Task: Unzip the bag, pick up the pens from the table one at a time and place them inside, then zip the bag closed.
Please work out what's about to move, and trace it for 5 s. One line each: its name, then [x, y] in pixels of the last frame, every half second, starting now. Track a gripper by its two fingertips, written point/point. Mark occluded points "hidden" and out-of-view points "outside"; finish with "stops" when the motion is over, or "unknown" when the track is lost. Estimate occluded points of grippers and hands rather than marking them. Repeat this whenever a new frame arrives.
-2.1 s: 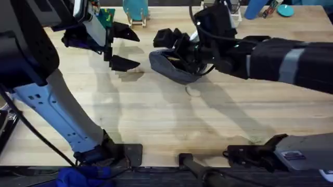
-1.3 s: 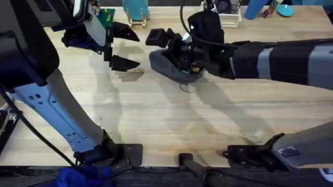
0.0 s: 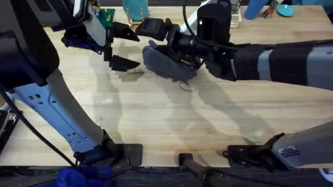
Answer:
robot's left gripper: [139, 41]/[140, 61] [139, 41]/[140, 61] [139, 41]/[140, 61] [139, 41]/[140, 61] [139, 41]/[140, 61] [136, 41]/[137, 61] [127, 40]/[130, 60] [127, 40]/[129, 60] [127, 39]/[129, 60] [130, 39]/[132, 60] [131, 39]/[133, 60]
robot's right gripper: [138, 32]/[152, 46] [141, 32]/[155, 47] [138, 19]/[153, 33] [134, 29]/[156, 36] [129, 36]/[156, 29] [133, 42]/[160, 32] [136, 41]/[164, 31] [132, 47]/[157, 32] [130, 51]/[153, 35] [131, 50]/[154, 34] [129, 56]/[150, 38]

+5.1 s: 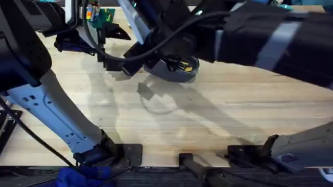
robot's left gripper: [131, 39]/[133, 60] [131, 39]/[133, 60] [131, 39]/[133, 60] [131, 39]/[133, 60] [131, 39]/[133, 60] [131, 39]/[133, 60] [131, 39]/[133, 60] [131, 39]/[133, 59] [131, 39]/[133, 60] [140, 40]/[141, 61] [140, 40]/[141, 61]
robot's right gripper: [129, 62]/[149, 43] [129, 64]/[147, 45] [131, 63]/[147, 43] [134, 66]/[146, 44] [137, 66]/[147, 46] [140, 62]/[147, 48] [144, 54]/[144, 54] [142, 52]/[142, 52] [143, 51]/[143, 51] [143, 50]/[144, 50] [143, 47]/[143, 47]

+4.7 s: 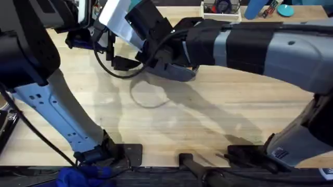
robot's left gripper: [140, 39]/[141, 61] [141, 40]/[141, 61] [150, 43]/[149, 64] [151, 43]/[149, 63] [151, 45]/[150, 60] [153, 54]/[153, 54] stops
robot's right gripper: [144, 50]/[144, 50] [143, 47]/[143, 47] [143, 47]/[143, 47] [143, 47]/[143, 47] [143, 47]/[143, 47] [144, 47]/[144, 47] [146, 48]/[146, 48] [151, 48]/[151, 48] [155, 49]/[155, 49] [165, 51]/[165, 51] [176, 53]/[176, 53]

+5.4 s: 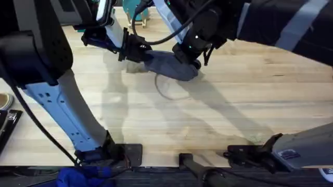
robot's left gripper: [153, 54]/[153, 54] [153, 54]/[153, 54] [153, 54]/[153, 54] [153, 54]/[153, 54] [153, 54]/[153, 54] [153, 54]/[153, 54] [154, 44]/[152, 65] [153, 36]/[149, 56] [166, 34]/[157, 55] [176, 39]/[168, 59] [176, 46]/[170, 64]
robot's right gripper: [185, 55]/[185, 55] [195, 57]/[195, 57] [206, 57]/[206, 57] [213, 56]/[213, 56] [206, 60]/[220, 52] [202, 62]/[224, 50] [202, 62]/[224, 50] [205, 53]/[231, 42] [211, 47]/[238, 42] stops

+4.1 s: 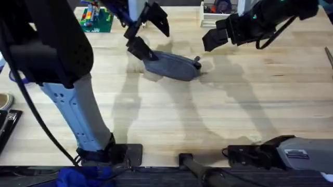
robot's left gripper: [169, 36]/[160, 57] [177, 39]/[170, 59] [176, 48]/[170, 66] [177, 49]/[171, 65] [174, 58]/[174, 58] stops
robot's right gripper: [211, 48]/[237, 42] [210, 48]/[237, 43] [210, 48]/[237, 43] [210, 48]/[237, 43] [210, 48]/[237, 43] [203, 47]/[228, 47] [206, 42]/[229, 59] [205, 33]/[224, 54] [200, 36]/[217, 57] [193, 42]/[208, 63] [190, 44]/[204, 64]

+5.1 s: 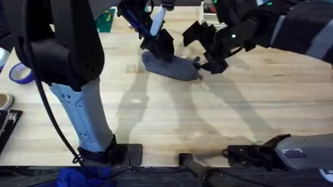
grey zippered pencil bag: [171, 65] [171, 65] [171, 65] [171, 65] [173, 66] [176, 67] [178, 68] [183, 68] [180, 67] stops
robot's left gripper: [174, 58]/[174, 58] [174, 58]/[174, 58] [173, 58]/[173, 58] [173, 58]/[173, 58] [175, 58]/[175, 58] [177, 58]/[177, 59] [179, 58]/[179, 58] [182, 58]/[182, 58] [179, 58]/[179, 58] stops
robot's right gripper: [188, 45]/[202, 65] [191, 54]/[198, 64] [194, 59]/[196, 62] [195, 61]/[195, 61] [199, 64]/[199, 64] [201, 65]/[201, 65] [205, 63]/[205, 63] [213, 61]/[213, 61] [226, 61]/[226, 61] [231, 59]/[231, 59] [225, 47]/[237, 70]

